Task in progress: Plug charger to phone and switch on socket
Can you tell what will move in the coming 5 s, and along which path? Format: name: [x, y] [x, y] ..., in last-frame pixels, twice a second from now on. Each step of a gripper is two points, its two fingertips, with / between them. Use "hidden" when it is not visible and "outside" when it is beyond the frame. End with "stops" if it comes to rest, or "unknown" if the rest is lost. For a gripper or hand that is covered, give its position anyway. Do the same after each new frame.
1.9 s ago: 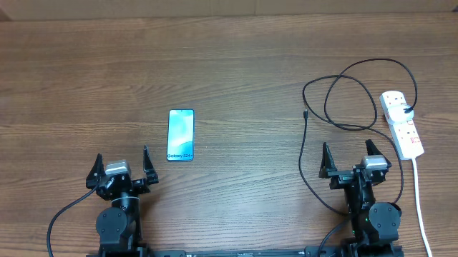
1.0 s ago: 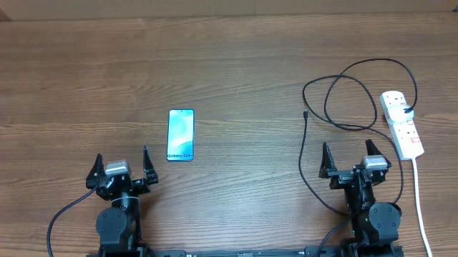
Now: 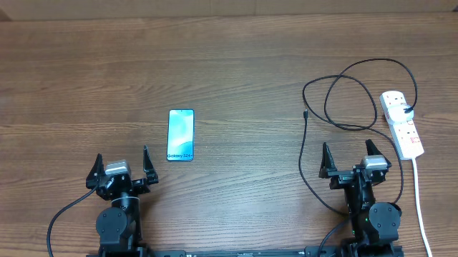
robot's left gripper: [102, 156]/[142, 148] [102, 156]/[142, 148] [102, 156]/[142, 148] [100, 156]/[140, 149] [118, 153]/[155, 150] [107, 138]/[149, 135] [112, 126]/[154, 120] [136, 127]/[175, 126] [149, 132]/[184, 131] [157, 143]/[190, 142] [162, 139]/[195, 138]

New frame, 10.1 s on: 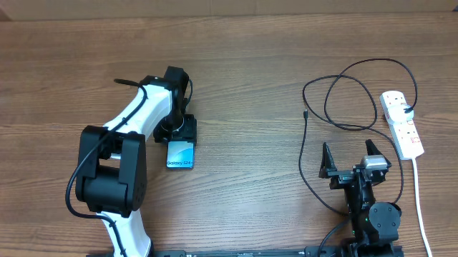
blue-screen Galaxy phone: [181, 142] [193, 133] [215, 134] [230, 130] [233, 128] [234, 127] [235, 127] [235, 127] [229, 122] [223, 116] [216, 110]
robot's left gripper: [171, 142]/[191, 141] [184, 134]/[204, 130] [209, 138]/[226, 128] [223, 135]/[237, 120] [226, 133]/[239, 118] [227, 133]/[240, 118] [228, 133]/[240, 117] [228, 133]/[240, 117] [221, 127]/[235, 114] [217, 122]/[231, 109] [204, 115]/[216, 100]
robot's right gripper: [327, 144]/[367, 141] [327, 144]/[367, 141] [327, 144]/[367, 141] [327, 144]/[367, 141] [327, 144]/[367, 141] [327, 144]/[367, 141] [327, 144]/[367, 141] [327, 144]/[367, 141] [327, 144]/[367, 141] [316, 148]/[353, 140] [305, 155]/[321, 149]

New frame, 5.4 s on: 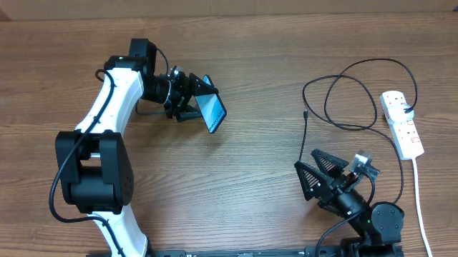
blue-screen Galaxy phone: [210, 104] [212, 101] [225, 102] [235, 100] [242, 98] [246, 99] [251, 99] [255, 100] [254, 99] [253, 101] [247, 106]
robot's left gripper: [204, 111]/[214, 94] [207, 109]/[216, 92] [217, 109]/[228, 93] [226, 106]/[238, 89] [234, 106]/[245, 89] [242, 110]/[254, 93] [244, 106]/[256, 89] [247, 107]/[258, 90] [246, 107]/[258, 90] [246, 107]/[258, 90] [228, 101]/[245, 75]
robot's right gripper: [298, 162]/[314, 151] [293, 138]/[315, 136] [272, 135]/[287, 136] [249, 137]/[267, 131] [240, 115]/[265, 113] [236, 109]/[256, 107] [240, 106]/[256, 105] [247, 105]/[254, 105] [252, 105]/[254, 105] [253, 105]/[254, 105] [247, 109]/[247, 109]

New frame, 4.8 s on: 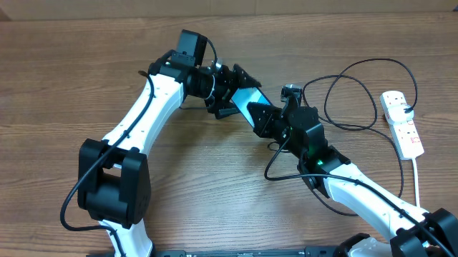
blue-screen Galaxy phone: [253, 102] [238, 112] [227, 132] [223, 133] [214, 133] [215, 135] [215, 137] [214, 141] [213, 142] stops
robot's left gripper: [241, 107]/[257, 84] [195, 89]/[212, 64] [128, 102]/[158, 78] [105, 142]/[141, 116] [84, 188]/[119, 156] [121, 178]/[145, 146] [165, 173]/[173, 137] [194, 152]/[199, 120] [201, 149]/[204, 127] [200, 145]/[203, 127] [202, 143]/[204, 133]
robot's right gripper: [251, 106]/[251, 106] [242, 116]/[242, 116] [233, 134]/[233, 134] [233, 132]/[233, 132] [221, 135]/[221, 135] [220, 137]/[220, 137] [221, 140]/[221, 140] [216, 144]/[216, 144] [215, 143]/[215, 143] [214, 144]/[214, 144] [212, 145]/[212, 145]

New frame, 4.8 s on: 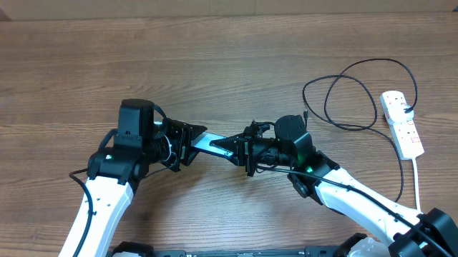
blue-screen Galaxy phone: [211, 144] [211, 142] [210, 138] [210, 134] [208, 124] [192, 125] [210, 134] [214, 137] stops
robot's left gripper: [202, 144]/[204, 131] [203, 142]/[204, 134] [203, 137]/[203, 137] [204, 130]/[204, 130] [203, 119]/[203, 119] [188, 117]/[188, 117] [209, 126]/[209, 126] [211, 128]/[211, 128] [216, 130]/[216, 130] stops
robot's right gripper: [212, 146]/[212, 146] [212, 144]/[212, 144] [212, 142]/[212, 142] [212, 137]/[212, 140] [211, 130]/[213, 152] [220, 136]/[234, 160] [245, 128]/[268, 141] [288, 113]/[313, 117] [298, 120]/[318, 122] [300, 119]/[316, 121] [302, 120]/[302, 120]

